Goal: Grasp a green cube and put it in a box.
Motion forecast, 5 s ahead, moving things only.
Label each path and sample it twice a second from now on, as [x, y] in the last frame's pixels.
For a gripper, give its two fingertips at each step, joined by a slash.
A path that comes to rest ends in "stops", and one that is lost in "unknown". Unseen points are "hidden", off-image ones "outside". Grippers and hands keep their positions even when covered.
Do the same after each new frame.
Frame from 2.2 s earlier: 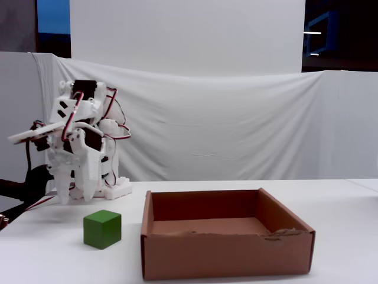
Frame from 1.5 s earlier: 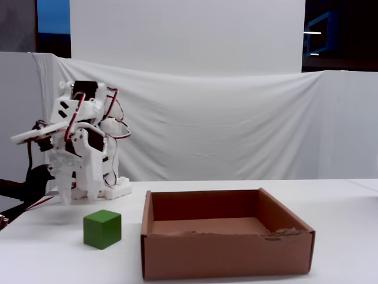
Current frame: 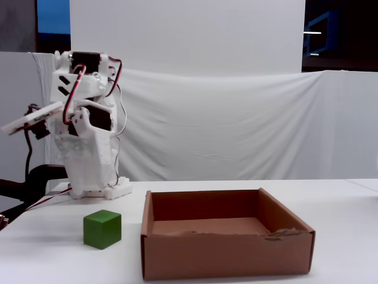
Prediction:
green cube: [102, 229] [102, 229] [102, 229] [102, 229] [102, 229] [102, 229] [100, 229] [99, 228] [109, 212] [126, 185] [151, 171]
white robot gripper: [78, 197]/[105, 193] [79, 204]/[108, 200] [81, 214]/[112, 214] [86, 219]/[118, 225] [88, 220]/[120, 228] [89, 221]/[118, 230] [88, 221]/[115, 232] [88, 220]/[113, 232] [97, 206]/[123, 214] [112, 182]/[142, 185] [136, 172]/[168, 170]

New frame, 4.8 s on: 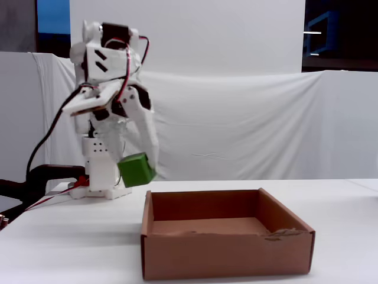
green cube: [136, 170] [173, 174] [187, 201] [190, 215] [196, 216] [199, 220] stops
white robot gripper: [121, 168]/[154, 167] [159, 177]/[190, 173] [171, 202]/[203, 201] [175, 216]/[208, 217] [180, 218]/[213, 218] [182, 221]/[217, 218] [142, 182]/[177, 177] [79, 198]/[105, 193] [69, 206]/[86, 202] [64, 206]/[78, 201] [59, 204]/[73, 198]

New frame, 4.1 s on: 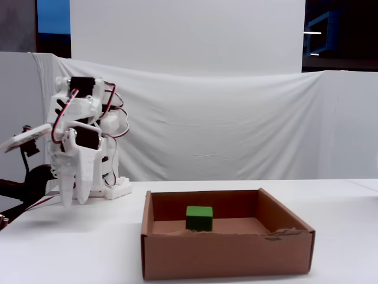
white robot gripper: [67, 207]/[82, 204] [63, 205]/[77, 200] [59, 204]/[73, 198] stops

